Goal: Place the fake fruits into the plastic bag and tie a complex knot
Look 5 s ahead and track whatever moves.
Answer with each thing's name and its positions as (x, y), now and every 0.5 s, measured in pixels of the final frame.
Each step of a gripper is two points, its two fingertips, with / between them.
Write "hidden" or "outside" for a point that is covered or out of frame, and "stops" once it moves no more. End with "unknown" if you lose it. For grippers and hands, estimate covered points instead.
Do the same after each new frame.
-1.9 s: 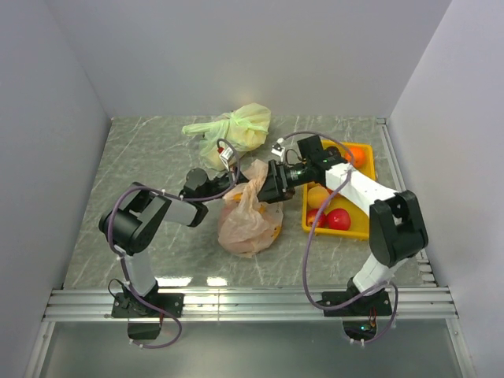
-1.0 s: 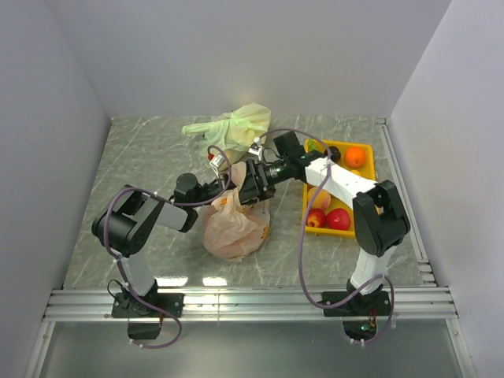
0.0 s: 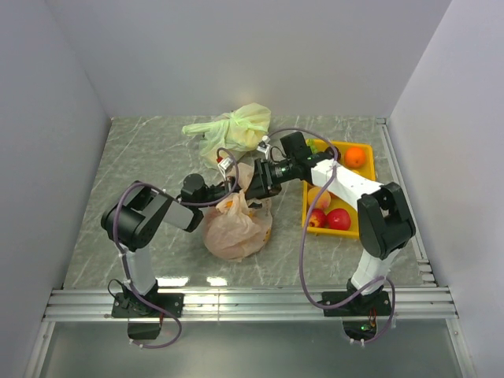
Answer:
robot's right gripper: (243, 198)/(249, 200) (260, 202)/(269, 203) (263, 203)/(268, 205) (262, 202)/(267, 204) (259, 205)/(262, 206) (259, 206)/(259, 206) (260, 204)/(260, 204) (261, 202)/(267, 203) (262, 205)/(267, 207) (270, 202)/(275, 206) (264, 205)/(268, 209)

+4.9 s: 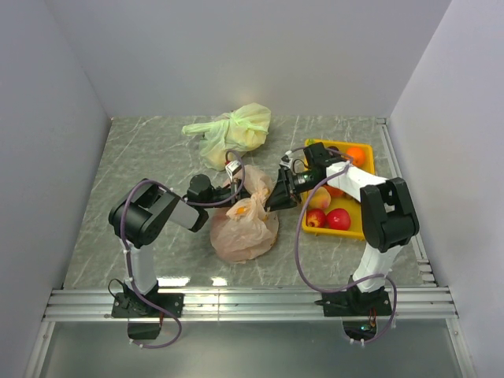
peach plastic bag of fruit: (245, 217) (245, 217) (246, 217) (247, 216) (247, 216) (246, 213) (245, 211) stops
robot's left gripper: (267, 209)/(267, 209) (267, 211)/(267, 211) (253, 197)/(254, 199) (223, 189)/(226, 198) (237, 195)/(243, 213) (237, 205)/(244, 215) (216, 212)/(216, 212) (208, 201)/(208, 201) (198, 191)/(206, 198) (189, 156)/(209, 176) (192, 172)/(206, 192)
robot's right gripper: (265, 205)/(268, 209) (264, 206)/(264, 206) (267, 203)/(267, 203) (270, 200)/(270, 200) (267, 202)/(267, 202) (268, 201)/(268, 201) (285, 197)/(285, 197) (294, 194)/(294, 194) (292, 192)/(295, 191) (300, 174)/(316, 155) (284, 215)/(292, 193)

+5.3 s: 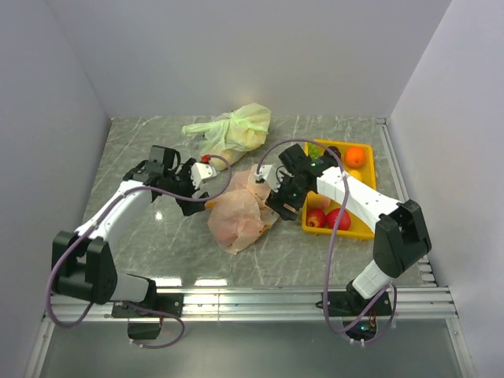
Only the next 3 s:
peach plastic bag of fruit: (244, 207) (244, 207) (249, 194) (245, 201) (239, 198) (235, 193) (234, 192)
robot's left gripper: (197, 185)/(205, 208) (214, 188)/(218, 199) (210, 192)/(210, 192) (185, 193)/(185, 193) (181, 186)/(181, 186) (164, 179)/(176, 177) (144, 156)/(168, 157)
robot's right gripper: (283, 219)/(290, 201) (283, 209)/(283, 209) (286, 195)/(286, 195) (292, 195)/(292, 195) (289, 188)/(289, 188) (281, 192)/(294, 190) (289, 180)/(308, 173)

